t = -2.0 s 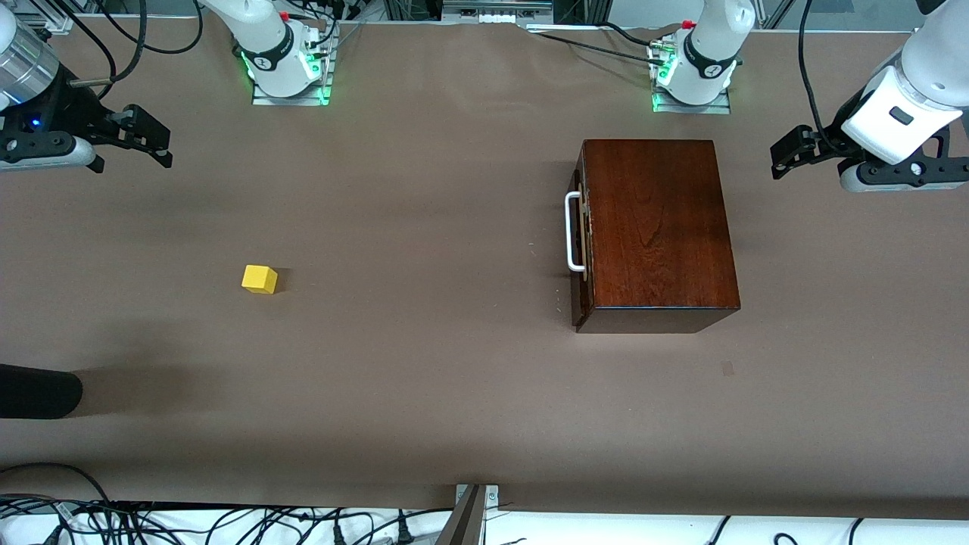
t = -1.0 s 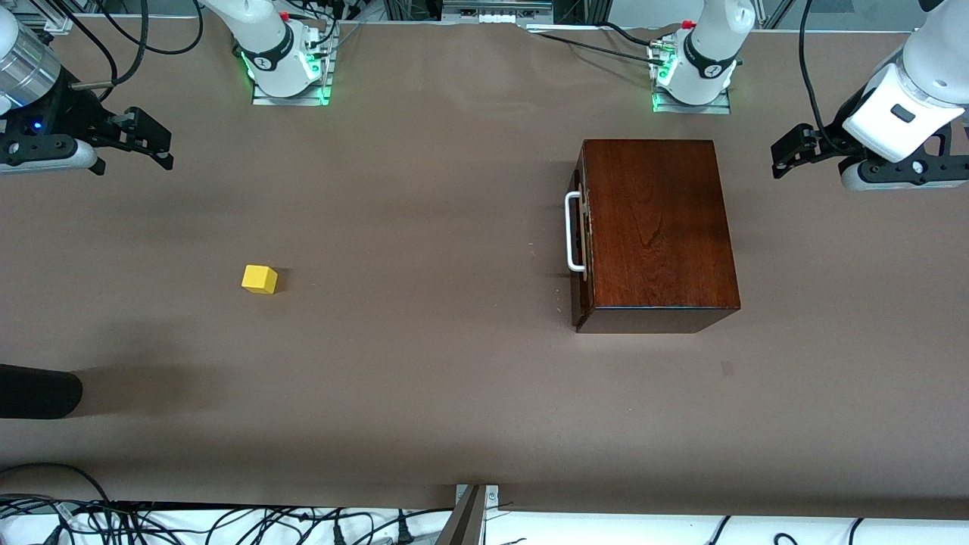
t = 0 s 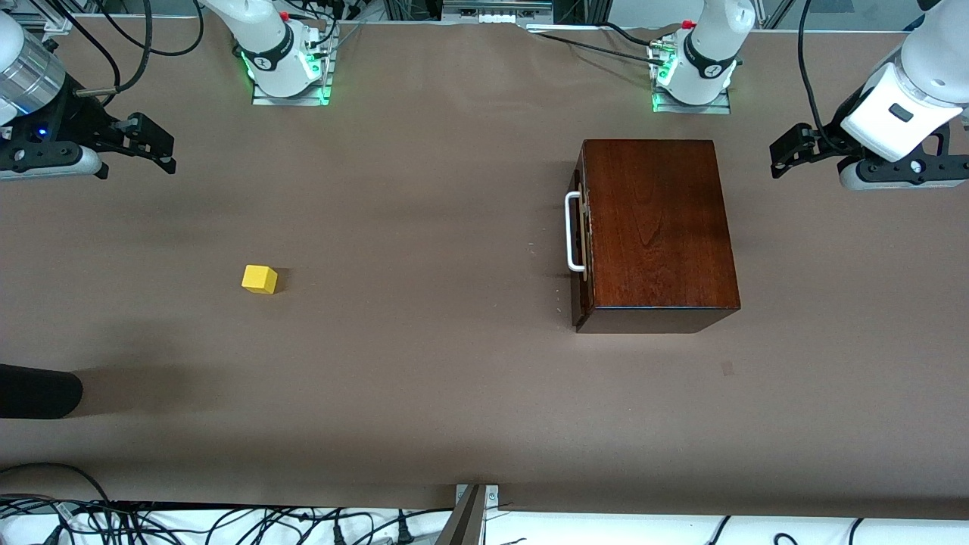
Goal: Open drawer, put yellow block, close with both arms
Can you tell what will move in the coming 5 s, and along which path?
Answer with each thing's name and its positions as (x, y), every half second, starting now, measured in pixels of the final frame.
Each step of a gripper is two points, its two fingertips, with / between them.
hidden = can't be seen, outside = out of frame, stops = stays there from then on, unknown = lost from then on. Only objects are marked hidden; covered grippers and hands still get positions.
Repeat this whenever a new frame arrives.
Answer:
robot's left gripper: (776, 171)/(838, 169) (775, 171)/(837, 169) (775, 171)/(837, 169) (772, 172)/(833, 170) (721, 170)/(782, 170) (618, 179)/(674, 178) (549, 210)/(599, 211) (521, 219)/(566, 217) (519, 222)/(563, 220) (525, 227)/(568, 224) (529, 232)/(571, 229)
robot's right gripper: (109, 174)/(170, 169) (108, 176)/(170, 171) (110, 178)/(171, 173) (109, 178)/(171, 174) (115, 183)/(174, 180) (128, 192)/(185, 189) (136, 198)/(192, 196) (145, 203)/(199, 200) (148, 206)/(202, 203) stops

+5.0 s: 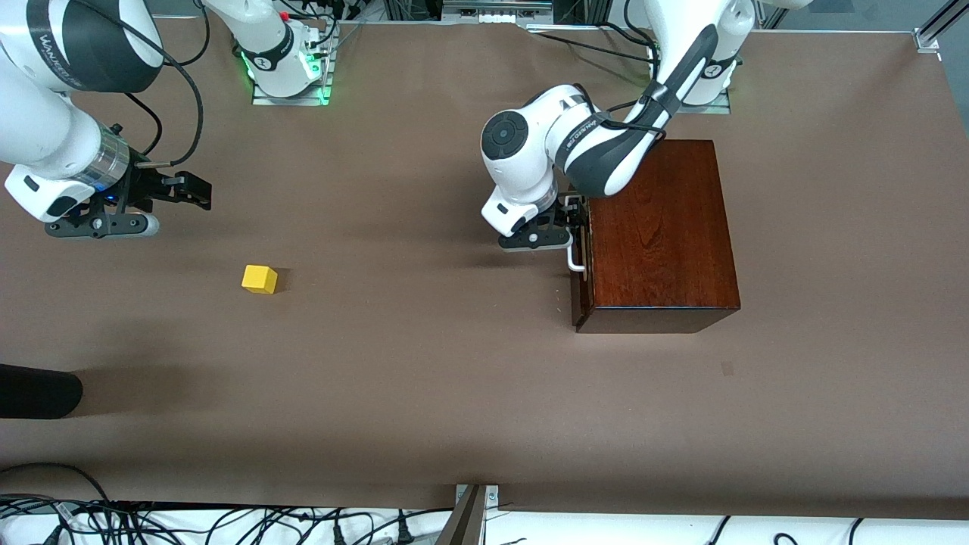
wooden drawer with white handle: (647, 232) (646, 232) (644, 232) (640, 232) (630, 232) (614, 232) (599, 232) (585, 232) (579, 232) stops
robot's left gripper: (529, 233)/(571, 229) (528, 236)/(570, 232) (526, 240)/(567, 234) (522, 240)/(564, 234) (511, 239)/(552, 234) (495, 237)/(536, 231) (483, 236)/(524, 230) (470, 229)/(511, 223) (462, 229)/(502, 222) (461, 227)/(502, 220) (444, 208)/(486, 201)

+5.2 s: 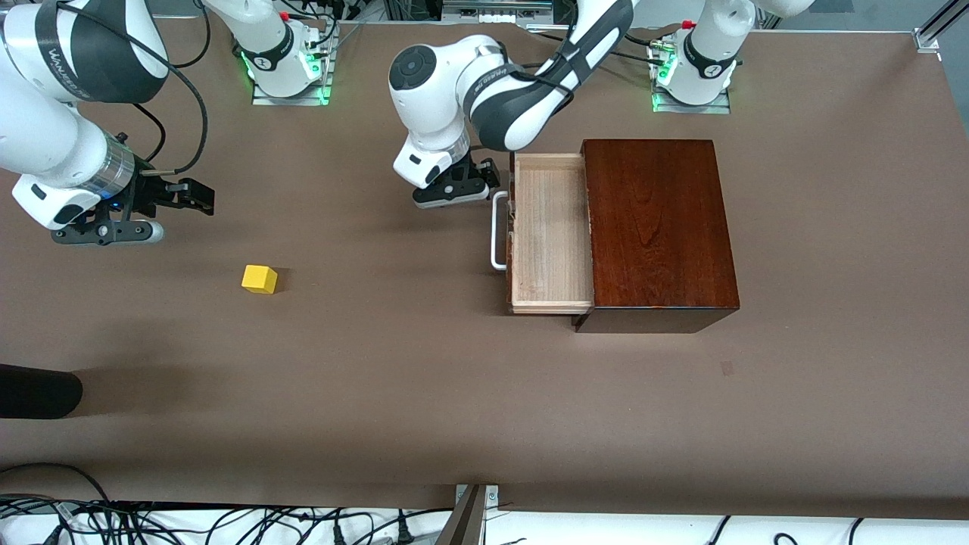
yellow block: (259, 279) (259, 279) (259, 279) (259, 279) (259, 279) (259, 279) (256, 279) (248, 271) (274, 247) (336, 225) (419, 216)
robot's left gripper: (444, 203)/(486, 196) (471, 203)/(518, 191) (547, 194)/(601, 180) (651, 173)/(713, 167) (759, 161)/(822, 160) (798, 165)/(861, 165) (798, 165)/(861, 166) (813, 170)/(876, 168) (824, 174)/(888, 172) (823, 180)/(887, 178) (823, 182)/(887, 180)
robot's right gripper: (156, 212)/(208, 210) (156, 212)/(209, 211) (170, 224)/(220, 223) (204, 250)/(249, 248) (226, 266)/(267, 265) (234, 275)/(273, 275) (246, 278)/(268, 277) (241, 271)/(264, 271) (243, 240)/(270, 238) (354, 207)/(382, 212) (476, 185)/(500, 199)

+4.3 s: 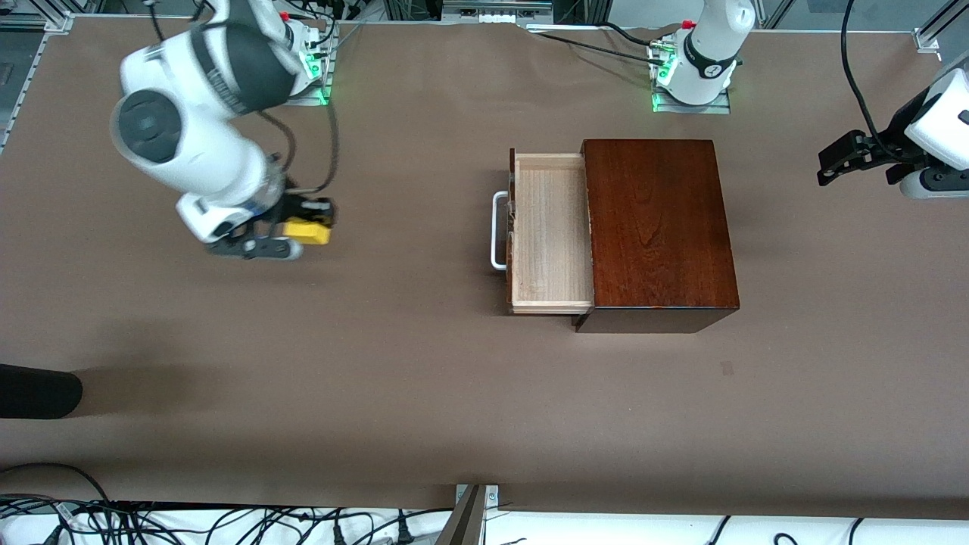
yellow block: (306, 229) (389, 219) (471, 210) (548, 203) (542, 218) stops
robot's left gripper: (823, 179)/(887, 177) (824, 181)/(887, 179) (822, 184)/(886, 181) (822, 184)/(886, 182) (822, 185)/(885, 182) (822, 185)/(886, 183) (827, 185)/(891, 183) (824, 187)/(888, 185) (812, 187)/(875, 187) (765, 191)/(826, 189) (652, 189)/(708, 177)
robot's right gripper: (301, 221)/(329, 223) (440, 188)/(466, 200) (522, 186)/(541, 203) (553, 192)/(566, 212) (545, 210)/(555, 231) (546, 210)/(555, 231) (544, 201)/(559, 237) (538, 192)/(556, 228) (437, 164)/(480, 192) (287, 179)/(342, 191) (199, 198)/(258, 202)

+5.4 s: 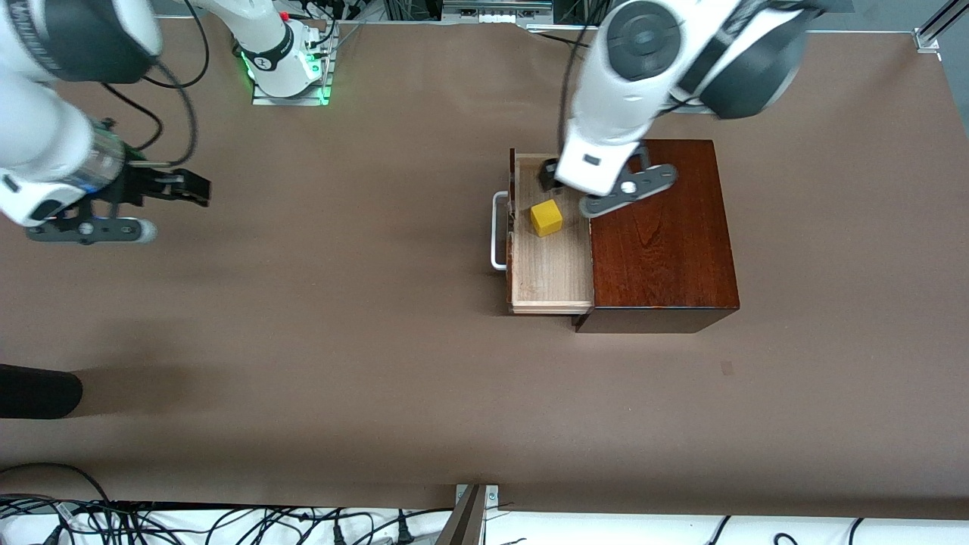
wooden drawer with white handle: (572, 232) (572, 232) (572, 232) (572, 232) (572, 232) (573, 232) (576, 232) (615, 232) (641, 232) stops
robot's left gripper: (555, 188)/(604, 168) (481, 205)/(520, 179) (445, 212)/(476, 182) (447, 214)/(461, 199) (467, 219)/(467, 218) (485, 229)/(485, 228) (490, 228)/(490, 228) (528, 230)/(528, 230) (559, 233)/(559, 232) (548, 226)/(550, 223) (523, 214)/(550, 189)
robot's right gripper: (144, 199)/(203, 200) (120, 176)/(178, 174) (119, 176)/(176, 171) (104, 179)/(161, 176) (104, 179)/(161, 176) (106, 183)/(162, 179) (104, 174)/(160, 171) (100, 181)/(157, 177) (95, 185)/(153, 182) (82, 185)/(140, 184) (95, 190)/(153, 187)

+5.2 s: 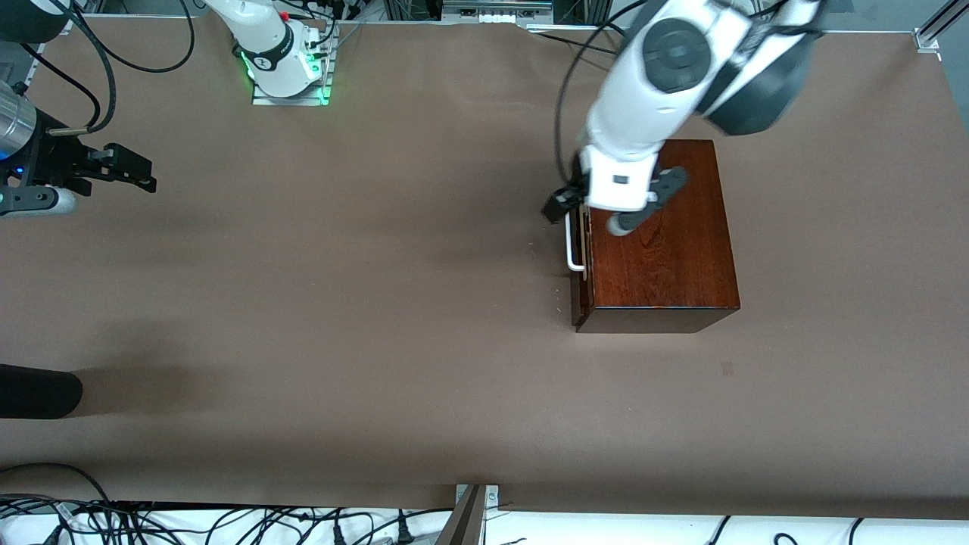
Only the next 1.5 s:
robot's left gripper: (557, 216)/(595, 185) (669, 184)/(720, 164) (763, 168)/(823, 164) (797, 163)/(859, 160)
robot's right gripper: (93, 190)/(152, 187) (95, 188)/(155, 186) (74, 166)/(138, 165) (85, 167)/(150, 164)

